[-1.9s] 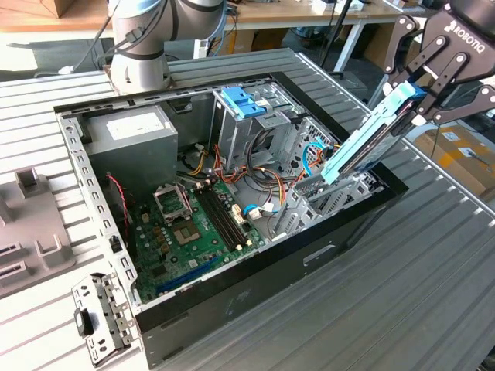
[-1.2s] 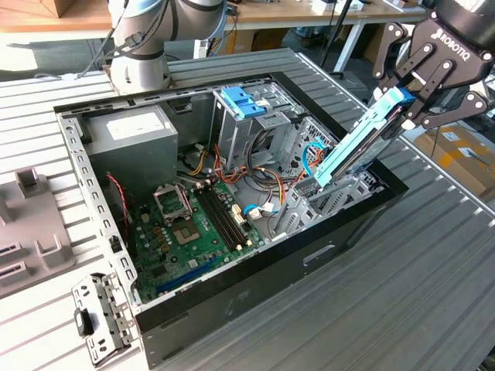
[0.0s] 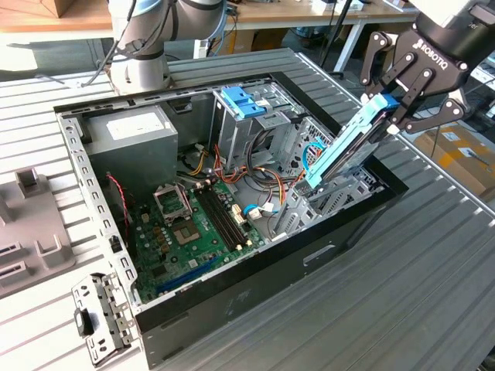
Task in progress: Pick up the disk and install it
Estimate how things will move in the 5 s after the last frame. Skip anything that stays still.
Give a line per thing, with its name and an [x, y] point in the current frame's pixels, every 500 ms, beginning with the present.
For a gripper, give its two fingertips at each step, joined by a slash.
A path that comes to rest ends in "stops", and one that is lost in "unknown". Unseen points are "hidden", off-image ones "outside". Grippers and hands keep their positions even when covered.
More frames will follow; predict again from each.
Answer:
hard disk in blue caddy: [351, 143] [347, 147] [343, 151] [339, 155] [335, 159] [335, 160] [322, 183] [312, 201] stops
gripper: [361, 122]/[375, 137] [357, 126]/[370, 141] [352, 131]/[364, 145] [347, 136]/[359, 151] [341, 143]/[353, 158] [341, 143]/[353, 158] [338, 139]/[357, 161] [338, 139]/[357, 161] [345, 149]/[348, 153] stops

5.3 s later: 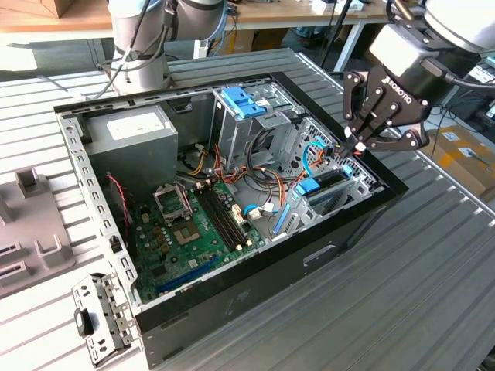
gripper: [346, 152]/[346, 152] [352, 152]/[352, 153] [359, 150]/[359, 150] [359, 150]/[359, 151] [359, 150]/[359, 151] [359, 150]/[359, 151] [358, 154]/[358, 155] [361, 152]/[361, 152] [362, 152]/[362, 152] [365, 151]/[366, 151] [366, 151]/[366, 151]

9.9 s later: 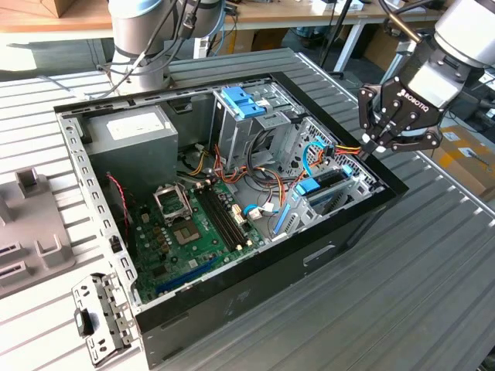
gripper: [364, 153]/[365, 153] [364, 154]/[365, 154] [364, 154]/[365, 154] [364, 155]/[365, 155] [364, 156]/[365, 156] [364, 156]/[365, 157] [365, 157]/[365, 157] [365, 158]/[365, 158] [365, 158]/[365, 158] [363, 157]/[367, 159] [356, 155]/[375, 161]

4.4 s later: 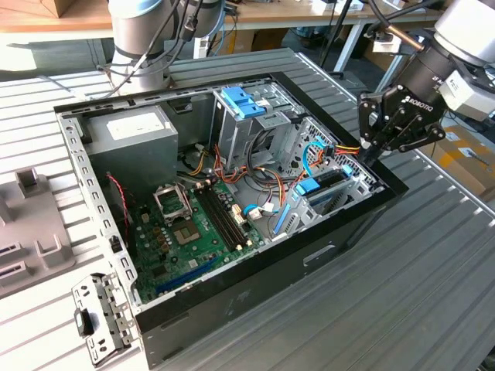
gripper: [365, 158]/[366, 158] [356, 155]/[375, 161] [355, 153]/[377, 161] [360, 152]/[382, 160] [365, 149]/[386, 157] [360, 143]/[381, 151] [361, 143]/[381, 151] [359, 146]/[379, 154] [358, 147]/[379, 155] [362, 149]/[374, 154] [365, 151]/[370, 153]

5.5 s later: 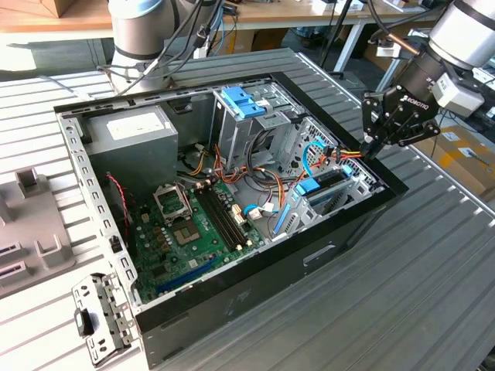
power cable connector: [364, 156] [362, 152] [360, 148] [359, 145] [358, 145] [354, 146] [350, 148] [346, 151] [346, 154] [345, 157] [343, 161]
gripper: [365, 151]/[370, 153] [365, 145]/[370, 147] [361, 140]/[365, 141] [361, 139]/[364, 141] [360, 140]/[364, 141] [357, 141]/[360, 143] [352, 143]/[356, 145] [348, 146]/[352, 147] [347, 150]/[351, 151] [347, 153]/[351, 155] [345, 156]/[349, 158]

